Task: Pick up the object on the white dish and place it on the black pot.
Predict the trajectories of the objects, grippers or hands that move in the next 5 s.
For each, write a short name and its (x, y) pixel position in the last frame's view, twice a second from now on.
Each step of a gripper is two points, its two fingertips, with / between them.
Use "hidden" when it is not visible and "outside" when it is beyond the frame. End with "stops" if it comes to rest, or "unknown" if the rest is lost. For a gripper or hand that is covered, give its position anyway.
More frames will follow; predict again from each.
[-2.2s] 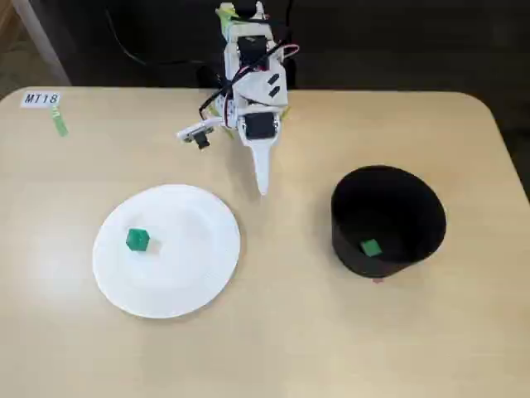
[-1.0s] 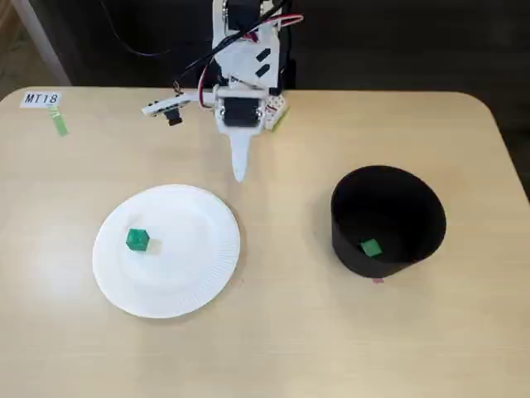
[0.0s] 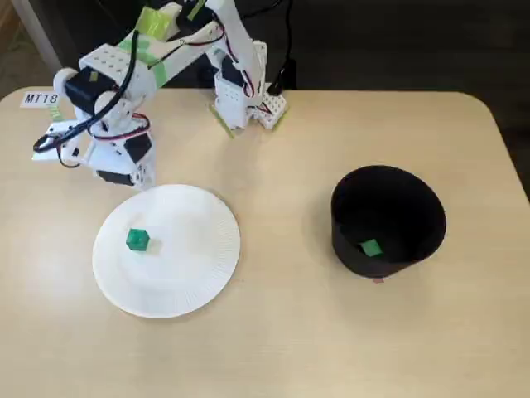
green cube: (137, 240) (137, 240) (137, 240) (137, 240) (137, 240) (137, 240) (138, 241) (138, 240) (138, 228) (402, 143) (433, 184)
gripper: (150, 186)/(150, 186) (128, 199)/(128, 199) (131, 206)/(131, 206) (139, 204)/(128, 236) (145, 207)/(132, 249) (143, 217)/(130, 258) (141, 227)/(131, 254) (134, 238)/(129, 248) (130, 232)/(121, 238) (391, 156)/(402, 153) (429, 186)/(442, 190)

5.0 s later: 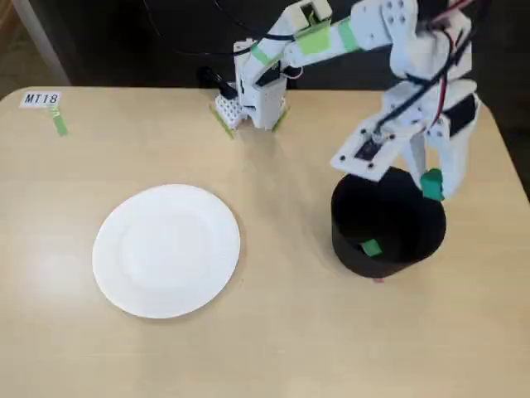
green cube: (433, 184) (397, 221) (381, 226) stops
gripper: (429, 186)/(442, 190) (392, 222)/(402, 230) (371, 227)/(379, 235) (370, 220)/(401, 250) (375, 173)/(375, 173) (290, 1)/(290, 1) outside (258, 145)/(258, 145) (251, 178)/(251, 178) (257, 188)/(257, 188) (261, 189)/(261, 189)

